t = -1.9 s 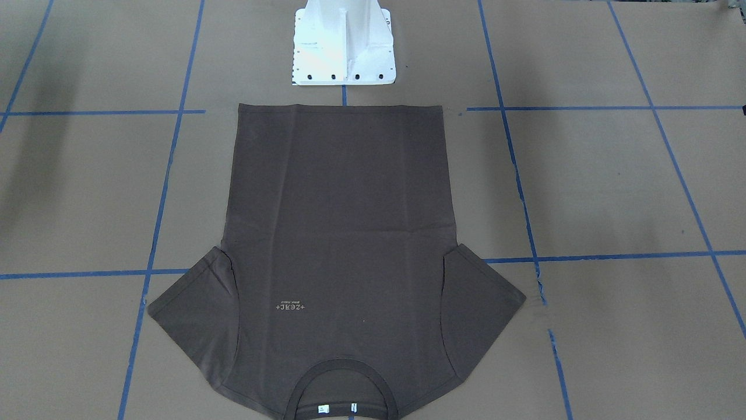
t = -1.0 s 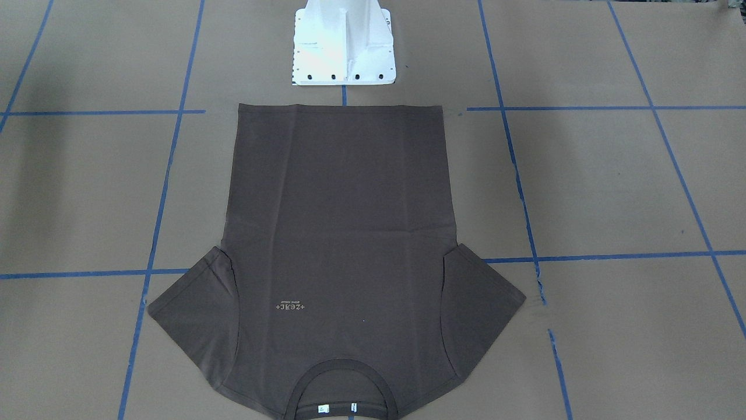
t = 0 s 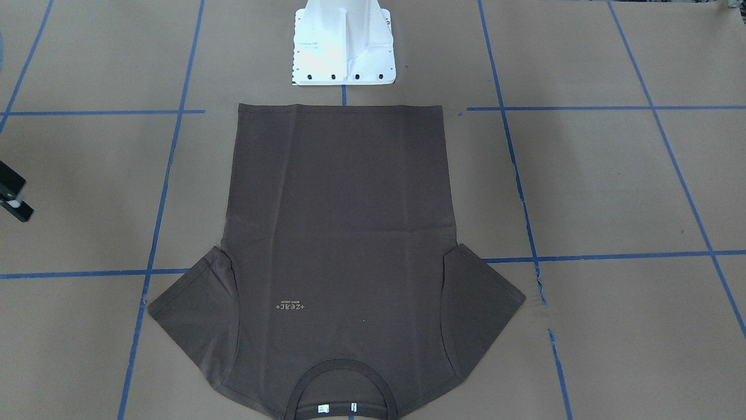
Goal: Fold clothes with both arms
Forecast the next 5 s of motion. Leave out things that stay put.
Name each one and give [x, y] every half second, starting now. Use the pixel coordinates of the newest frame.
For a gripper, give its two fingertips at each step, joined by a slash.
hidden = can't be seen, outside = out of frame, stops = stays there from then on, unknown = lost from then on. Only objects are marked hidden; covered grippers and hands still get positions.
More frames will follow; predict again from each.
robot's right gripper: [24, 217]/outside [137, 279]/[97, 282] [158, 296]/[125, 297] [164, 303]/[135, 303] [166, 307]/[141, 307] [168, 309]/[145, 308] [165, 312]/[158, 311] [184, 314]/[183, 314] [240, 300]/[239, 300] [256, 299]/[255, 299] [273, 314]/[253, 310]

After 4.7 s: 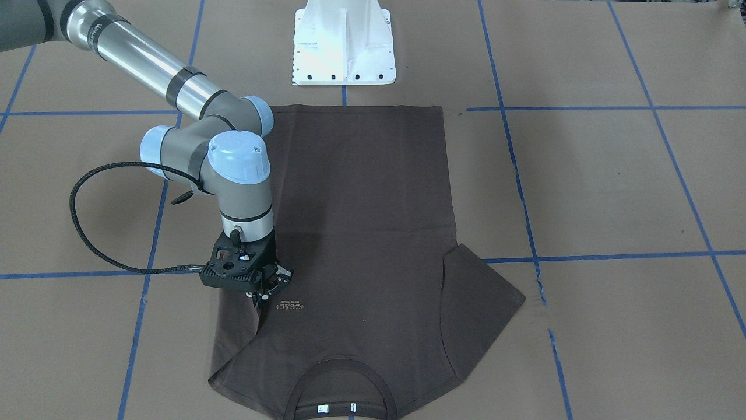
robot's left gripper: outside outside outside/[719, 169] [642, 224]/[597, 211] [569, 275]/[541, 271] [550, 299]/[523, 298] [537, 301]/[512, 301] [524, 296]/[502, 296] [514, 296]/[506, 296] [495, 297]/[494, 297] [453, 295]/[452, 295]
robot's right gripper: [260, 305]/[259, 304] [280, 316]/[245, 311] [203, 289]/[147, 291] [26, 234]/outside outside stops

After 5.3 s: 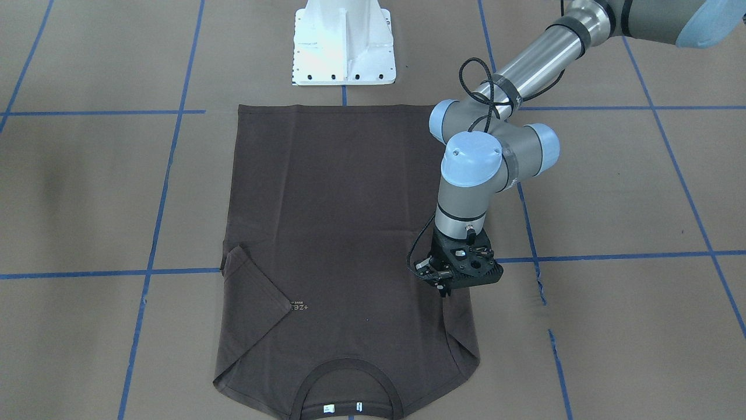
robot's left gripper: [445, 293]/[444, 294] [448, 287]/[424, 287] [449, 254]/[404, 249] [440, 194]/[399, 186] [444, 138]/[409, 133] [443, 115]/[421, 115] [449, 111]/[428, 112] [446, 109]/[428, 110] [444, 109]/[428, 109] stops
robot's right gripper: outside outside [55, 195]/[1, 206] [179, 162]/[136, 165] [234, 107]/[198, 108] [243, 97]/[210, 98] stops

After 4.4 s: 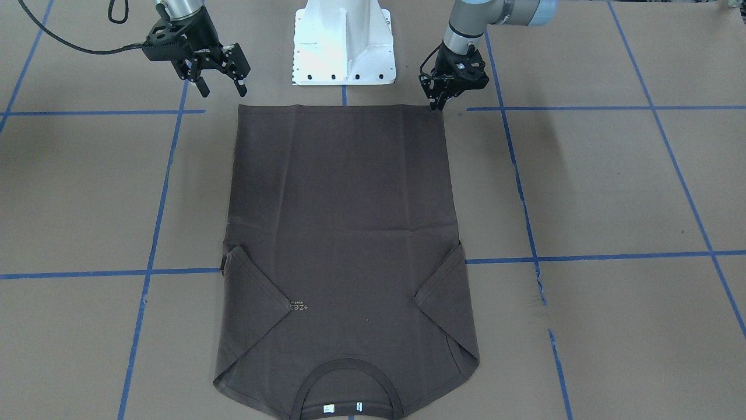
robot's right gripper: [244, 95]/[210, 96] [244, 95]/[210, 96] [244, 95]/[210, 96] [245, 95]/[210, 96] [245, 95]/[210, 96] [245, 95]/[210, 96] [250, 93]/[217, 93] [263, 107]/[239, 104] [259, 114]/[237, 111] [255, 113]/[234, 109] [251, 111]/[241, 110]

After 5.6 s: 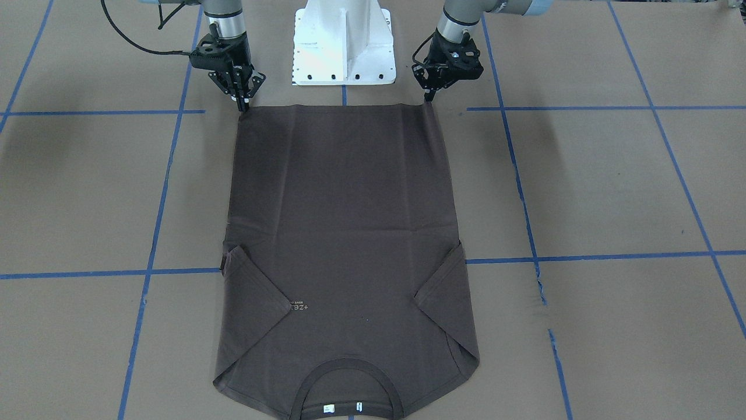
dark brown T-shirt: [344, 264] [342, 234] [341, 203] [342, 187] [343, 188] [345, 216] [346, 236] [347, 245] stops
robot's left gripper: [428, 101]/[427, 101] [427, 99]/[427, 99] [430, 48]/[429, 48] [445, 16]/[445, 16] [462, 65]/[461, 64] [480, 121]/[479, 121] [477, 195]/[477, 195] [475, 245]/[474, 245] [476, 270]/[475, 270] [476, 271]/[475, 271] [491, 255]/[461, 253]
robot's right gripper: [249, 111]/[243, 110] [243, 107]/[243, 107] [230, 58]/[229, 58] [218, 25]/[217, 25] [221, 58]/[220, 58] [217, 112]/[216, 112] [217, 170]/[216, 170] [228, 232]/[227, 232] [226, 256]/[225, 256] [222, 260]/[221, 259] [234, 260]/[207, 253]

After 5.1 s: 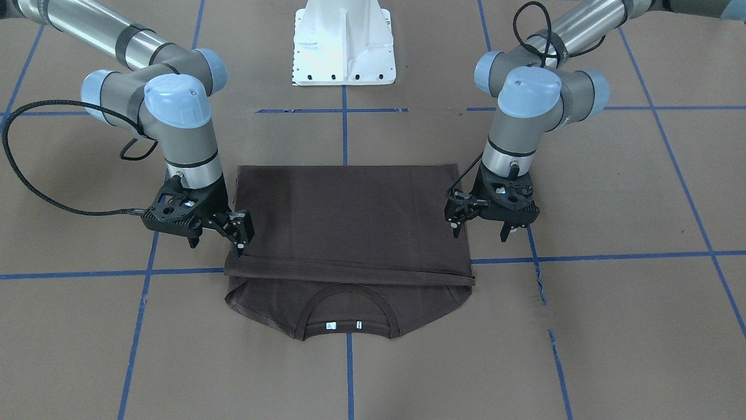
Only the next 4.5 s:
dark brown T-shirt: [349, 247] [349, 247] [349, 247] [349, 247] [349, 247] [349, 247] [357, 250] [387, 260] [411, 282] [431, 301]
robot's left gripper: [498, 241]/[458, 237] [477, 179]/[441, 176] [457, 167]/[436, 166] [461, 168]/[440, 168] [460, 170]/[442, 170] [450, 170]/[447, 170] [457, 174]/[456, 174] [520, 226]/[519, 226] [560, 321]/[559, 321] [571, 352]/[564, 352]
robot's right gripper: [238, 255]/[200, 247] [239, 246]/[195, 239] [238, 245]/[194, 238] [237, 245]/[194, 238] [237, 245]/[193, 238] [237, 245]/[193, 238] [237, 245]/[194, 238] [239, 245]/[195, 237] [243, 240]/[199, 233] [258, 228]/[214, 223]

